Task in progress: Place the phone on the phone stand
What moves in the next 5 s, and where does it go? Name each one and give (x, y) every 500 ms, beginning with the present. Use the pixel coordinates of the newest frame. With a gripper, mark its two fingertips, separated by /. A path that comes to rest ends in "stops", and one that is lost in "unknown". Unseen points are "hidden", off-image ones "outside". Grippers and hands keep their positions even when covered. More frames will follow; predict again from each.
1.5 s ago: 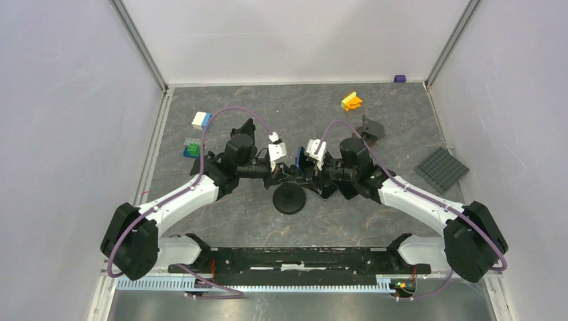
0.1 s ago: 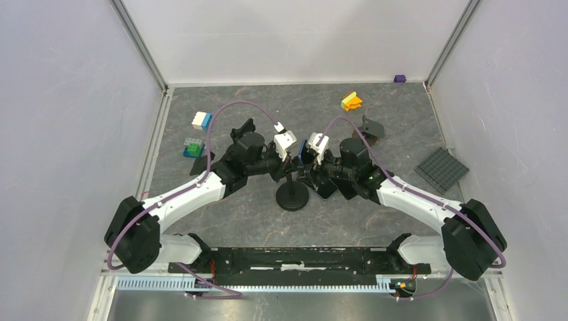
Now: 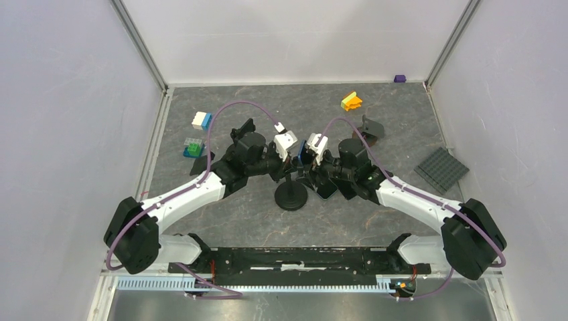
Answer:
black phone stand with round base: (291, 184) (291, 184) (290, 183) (293, 184) (296, 184) (298, 185) (299, 186) (300, 186) (298, 184) (295, 182) (289, 172)
right gripper: (305, 180)/(302, 162) (305, 181)/(301, 164) (305, 182)/(300, 165) (307, 183)/(301, 166) (309, 184)/(303, 168) (310, 185)/(305, 167) (313, 185)/(308, 165) (315, 185)/(311, 159) (318, 185)/(314, 156) (319, 182)/(316, 151) (325, 179)/(324, 148)

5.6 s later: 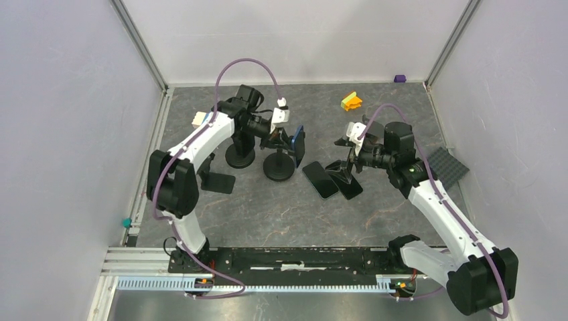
blue phone: (299, 146) (302, 130) (297, 132) (293, 131) stops
black phone stand with round base: (280, 159) (285, 143) (280, 145) stops
left gripper: (286, 149)/(290, 141) (289, 132)/(294, 125) (283, 135)/(289, 128) (276, 128)/(286, 113) (264, 126)/(276, 118) (251, 157)/(262, 152) (242, 180)/(262, 172) (238, 180)/(257, 169) (235, 181)/(252, 167) (231, 185)/(248, 171) (232, 187)/(250, 174)
right gripper: (333, 176)/(335, 143) (334, 176)/(335, 144) (340, 169)/(345, 158) (352, 160)/(347, 144) (359, 145)/(347, 124) (354, 144)/(344, 122) (354, 142)/(343, 121) (357, 137)/(347, 119) (359, 133)/(350, 119) stops

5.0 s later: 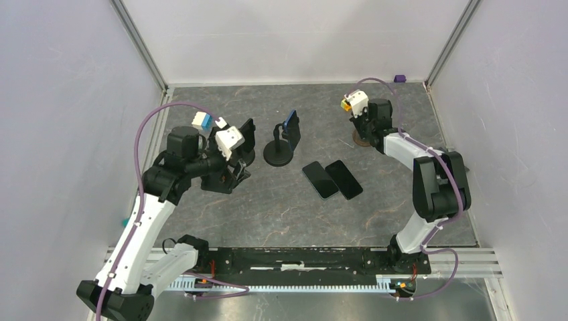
grey phone stand with wooden base: (366, 132) (370, 141) (322, 176) (293, 203) (288, 208) stops
left gripper: (233, 187)/(250, 174) (234, 187)/(253, 175) (239, 182)/(257, 171) (242, 190)/(262, 183) (251, 198)/(272, 196) (265, 194)/(282, 193) (270, 196)/(286, 195) (275, 193)/(286, 194) (280, 195)/(287, 196) (282, 197)/(287, 198) (281, 200)/(287, 201)
right gripper: (359, 132)/(352, 121) (363, 144)/(356, 134) (319, 185)/(317, 178) (291, 213)/(289, 206) (283, 216)/(281, 210) (284, 215)/(281, 208) (287, 215)/(284, 208) (287, 215)/(284, 208) (306, 209)/(301, 196) (311, 207)/(306, 192) (303, 208)/(300, 197)

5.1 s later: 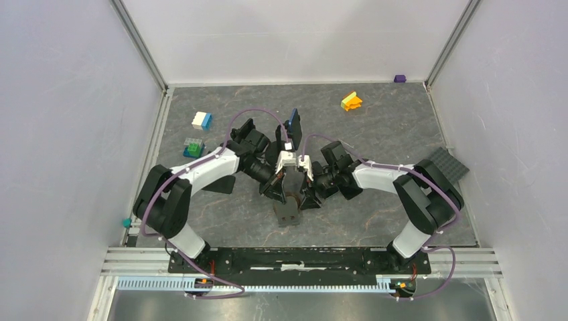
left gripper: (280, 200)/(287, 202) (280, 205)/(287, 207) (282, 206)/(288, 208) (280, 206)/(287, 207) (277, 204)/(286, 204) (272, 205)/(287, 203) (266, 209)/(284, 206) (273, 208)/(286, 207) (280, 205)/(290, 205) stops
right gripper: (301, 208)/(298, 199) (296, 205)/(294, 198) (295, 204)/(292, 197) (293, 203)/(291, 196) (292, 201)/(291, 194) (295, 201)/(293, 194) (301, 200)/(298, 194) (302, 200)/(299, 194) (304, 199)/(300, 192) stops

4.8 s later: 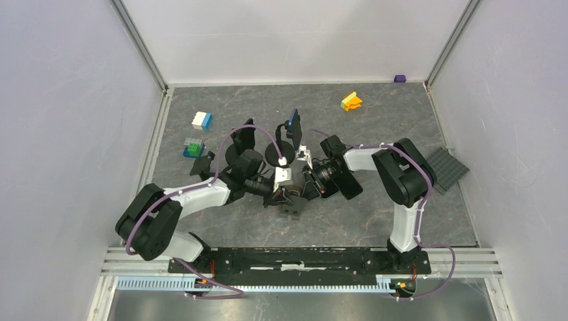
black phone with pale edge: (319, 179) (323, 178) (332, 176) stops
black phone: (343, 179) (346, 179) (353, 179) (353, 179) (353, 180) (352, 180) (351, 178) (352, 177) stops
left gripper: (284, 204)/(292, 204) (283, 200)/(292, 199) (281, 196)/(291, 195) (275, 197)/(289, 194) (270, 197)/(287, 192) (265, 197)/(286, 190) stops
right gripper: (305, 199)/(302, 192) (311, 193)/(306, 188) (325, 187)/(316, 185) (335, 181)/(323, 176) (348, 190)/(334, 179) (358, 198)/(342, 181) (357, 196)/(340, 179) (358, 194)/(341, 176) (359, 191)/(342, 174) (360, 189)/(343, 172) (360, 186)/(344, 170)

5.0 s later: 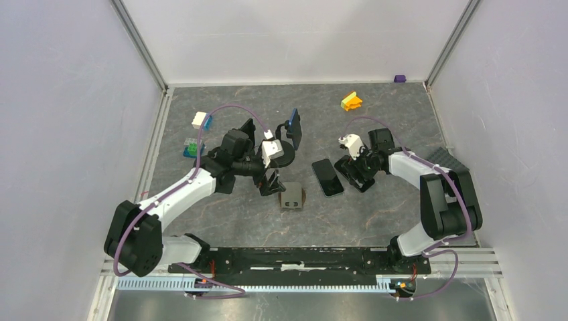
black phone: (354, 174) (353, 175) (351, 177) (348, 183) (347, 184) (347, 184) (346, 184) (347, 185) (347, 184) (343, 181) (341, 178)
left gripper: (265, 195)/(286, 189) (271, 197)/(293, 191) (278, 199)/(300, 194) (290, 199)/(312, 196) (293, 198)/(316, 194) (293, 198)/(316, 193) (293, 198)/(316, 193) (292, 197)/(315, 192) (292, 196)/(314, 191) (299, 189)/(319, 184) (312, 179)/(327, 173)
right gripper: (360, 186)/(344, 169) (360, 186)/(345, 169) (360, 186)/(347, 169) (359, 184)/(348, 170) (359, 190)/(343, 175) (354, 201)/(337, 184) (352, 201)/(333, 184) (353, 200)/(335, 182) (355, 199)/(338, 183) stops

